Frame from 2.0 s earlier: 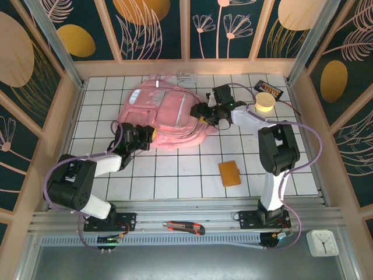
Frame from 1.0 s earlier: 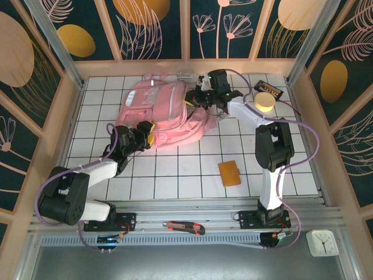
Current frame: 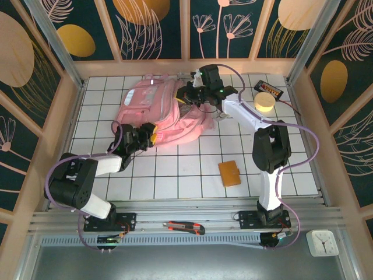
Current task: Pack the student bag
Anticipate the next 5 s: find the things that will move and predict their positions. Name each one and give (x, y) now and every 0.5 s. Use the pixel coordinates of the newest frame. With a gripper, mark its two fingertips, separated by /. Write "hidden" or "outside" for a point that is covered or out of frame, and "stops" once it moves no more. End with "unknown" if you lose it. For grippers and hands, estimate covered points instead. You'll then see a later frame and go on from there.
pink backpack: (163, 113) (163, 112) (162, 110) (162, 110) (162, 110) (162, 111) (161, 113) (160, 115) (155, 117) (152, 116) (151, 117)
robot's left gripper: (156, 134)/(156, 126) (156, 129)/(156, 128) (157, 123)/(157, 123) (157, 121)/(157, 120) (157, 120)/(157, 120) (157, 119)/(157, 119) (157, 120)/(157, 119) (154, 127)/(154, 127) (140, 128)/(141, 125) (136, 134)/(136, 123) (148, 138)/(148, 130)
robot's right gripper: (175, 97)/(175, 97) (175, 99)/(175, 99) (183, 99)/(200, 106) (182, 126)/(192, 126) (180, 123)/(187, 123) (180, 126)/(185, 125) (185, 126)/(185, 126) (198, 121)/(198, 121) (182, 130)/(182, 130) (164, 136)/(164, 136) (162, 137)/(162, 137)

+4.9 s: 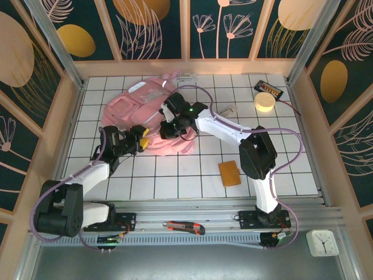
robot's left gripper: (148, 139)/(148, 130) (151, 135)/(151, 135) (147, 137)/(147, 136) (144, 137)/(144, 137) (144, 137)/(144, 137) (144, 137)/(144, 137) (144, 137)/(144, 137) (144, 137)/(144, 137) (144, 137)/(144, 136) (140, 137)/(140, 136) (128, 134)/(130, 122)
robot's right gripper: (162, 137)/(162, 137) (164, 139)/(164, 139) (186, 125)/(186, 125) (178, 135)/(187, 133) (172, 132)/(181, 129) (171, 133)/(178, 130) (170, 137)/(177, 135) (174, 137)/(174, 137) (184, 130)/(184, 130) (183, 133)/(183, 133) (168, 146)/(168, 146)

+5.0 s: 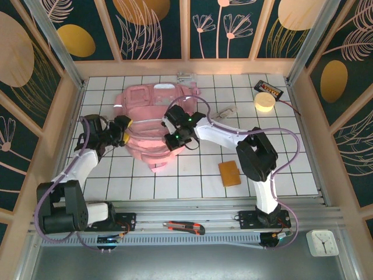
robot's left gripper: (129, 133)/(131, 121) (137, 141)/(139, 129) (147, 139)/(147, 135) (146, 136)/(146, 136) (144, 138)/(144, 138) (143, 138)/(143, 138) (143, 138)/(143, 138) (142, 140)/(144, 128) (137, 139)/(143, 126) (125, 130)/(139, 121) (120, 128)/(136, 120)
robot's right gripper: (170, 146)/(170, 146) (163, 144)/(164, 144) (161, 147)/(161, 147) (176, 143)/(176, 143) (187, 126)/(188, 126) (188, 111)/(188, 111) (194, 104)/(205, 100) (205, 80)/(223, 81) (236, 84)/(247, 96) (234, 94)/(246, 106) (175, 133)/(186, 122)

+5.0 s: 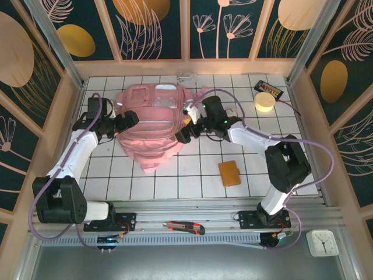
robot's left gripper: (120, 128)/(136, 120) (122, 137)/(134, 127) (121, 139)/(134, 129) (119, 137)/(132, 127) (119, 138)/(132, 128) (119, 137)/(132, 128) (119, 137)/(132, 128) (120, 137)/(132, 127) (126, 141)/(137, 131) (136, 144)/(146, 133) (129, 143)/(143, 133)
robot's right gripper: (175, 134)/(185, 122) (172, 130)/(176, 114) (170, 131)/(172, 115) (171, 143)/(172, 129) (171, 135)/(172, 124) (170, 136)/(171, 129) (170, 133)/(171, 130) (171, 133)/(172, 133) (171, 140)/(171, 139) (173, 140)/(173, 140) (180, 129)/(181, 129)

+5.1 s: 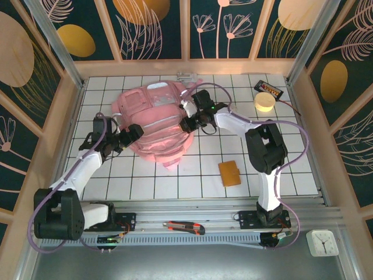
robot's left gripper: (129, 141)/(141, 132) (145, 140)/(148, 137) (153, 140)/(154, 140) (154, 138)/(156, 137) (154, 139)/(155, 138) (153, 140)/(154, 139) (152, 141)/(153, 140) (131, 139)/(138, 132) (133, 140)/(139, 134) (131, 139)/(139, 131) (108, 141)/(121, 128)
robot's right gripper: (182, 127)/(182, 127) (180, 125)/(180, 125) (176, 134)/(176, 134) (167, 139)/(168, 139) (169, 141)/(172, 141) (170, 142)/(172, 142) (169, 141)/(169, 141) (169, 142)/(169, 142) (159, 143)/(159, 143) (151, 144)/(151, 144) (154, 145)/(154, 145)

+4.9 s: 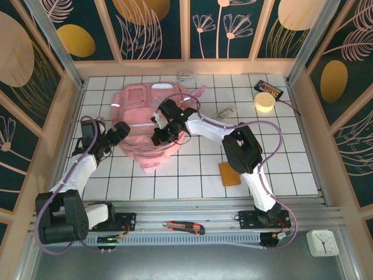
pink backpack: (152, 123) (152, 123) (152, 123) (153, 127) (159, 132) (160, 136) (160, 138) (161, 137) (166, 129) (168, 126) (168, 126)
robot's left gripper: (114, 140)/(127, 128) (111, 132)/(122, 120) (120, 117)/(120, 116) (123, 127)/(123, 127) (132, 132)/(132, 132) (133, 132)/(133, 132) (132, 133)/(132, 133) (133, 134)/(133, 134) (139, 140)/(143, 135) (140, 142)/(146, 137) (137, 138)/(147, 133)
robot's right gripper: (154, 145)/(154, 145) (154, 145)/(154, 145) (153, 144)/(153, 144) (159, 148)/(159, 148) (160, 156)/(160, 156) (146, 160)/(146, 160) (144, 161)/(144, 161) (140, 161)/(144, 161) (157, 145)/(163, 147) (157, 142)/(164, 144) (173, 131)/(192, 136)

